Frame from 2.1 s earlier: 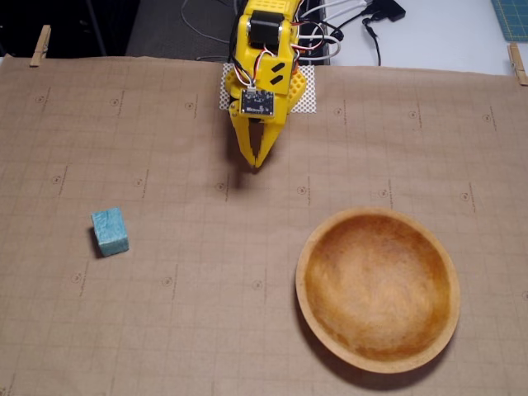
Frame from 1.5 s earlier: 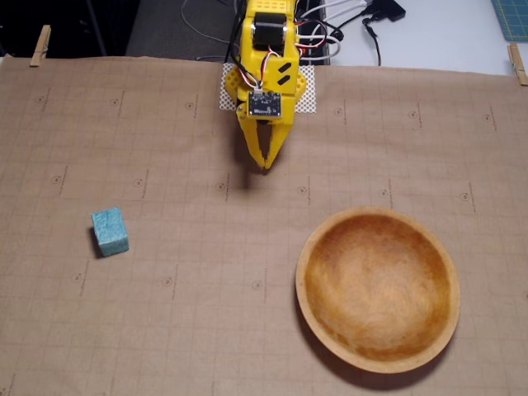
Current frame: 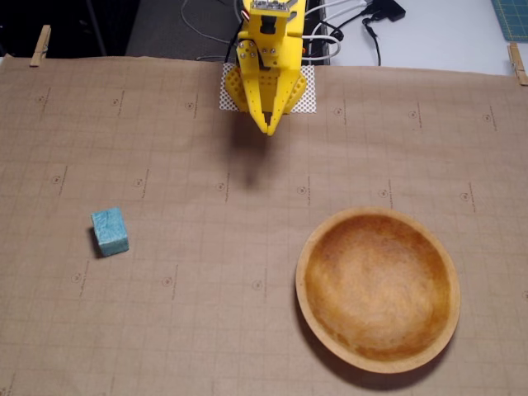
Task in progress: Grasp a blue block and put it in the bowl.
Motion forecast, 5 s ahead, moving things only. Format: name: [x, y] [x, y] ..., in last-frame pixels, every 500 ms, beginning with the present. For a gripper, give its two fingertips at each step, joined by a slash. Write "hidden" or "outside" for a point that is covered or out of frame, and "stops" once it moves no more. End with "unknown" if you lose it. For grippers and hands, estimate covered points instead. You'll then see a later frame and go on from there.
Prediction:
gripper: [268, 136]/[268, 136] [268, 135]/[268, 135] [228, 150]/[228, 150] [218, 178]/[218, 178] [190, 180]/[153, 155] [186, 191]/[130, 157] [184, 227]/[128, 192] [168, 237]/[120, 201] [149, 241]/[107, 204] [150, 249]/[100, 215] [138, 261]/[86, 228]

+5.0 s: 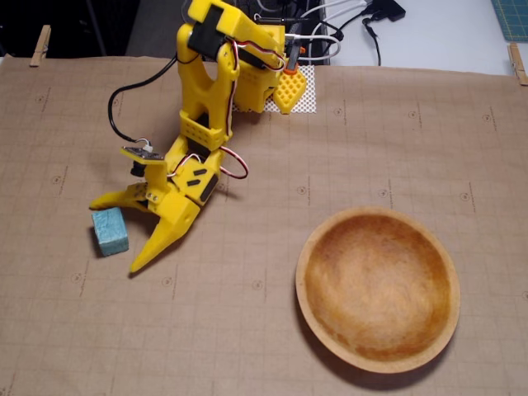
blue block: [110, 231] [110, 231] [106, 229] [99, 224] [98, 224] [109, 227] [166, 235] [248, 232] [328, 230] [354, 236] [380, 242]
gripper: [138, 261]/[86, 228] [134, 265]/[82, 232] [109, 250]/[66, 213] [104, 246]/[61, 206] [93, 254]/[74, 235] [100, 258]/[82, 242] [166, 265]/[137, 255] [269, 263]/[233, 264] [350, 254]/[315, 263] [391, 253]/[360, 266] [401, 262]/[370, 276]

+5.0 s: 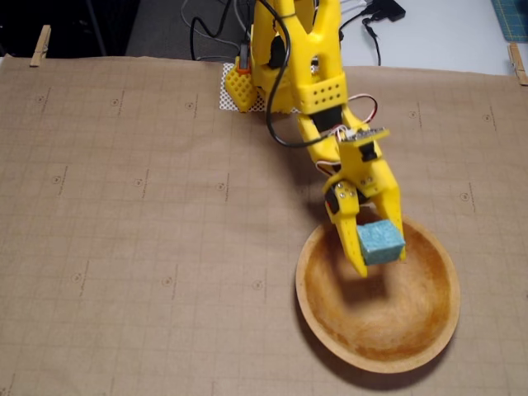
blue block: [380, 242] [391, 271] [381, 285] [366, 289] [363, 295] stops
gripper: [401, 262]/[370, 276] [413, 290]/[382, 304] [403, 304]/[373, 317] [393, 305]/[336, 327] [393, 298]/[319, 327] [395, 280]/[319, 310] [393, 227]/[311, 259] [370, 173]/[286, 202] [296, 157]/[214, 163] [276, 156]/[202, 154] [273, 157]/[238, 156]

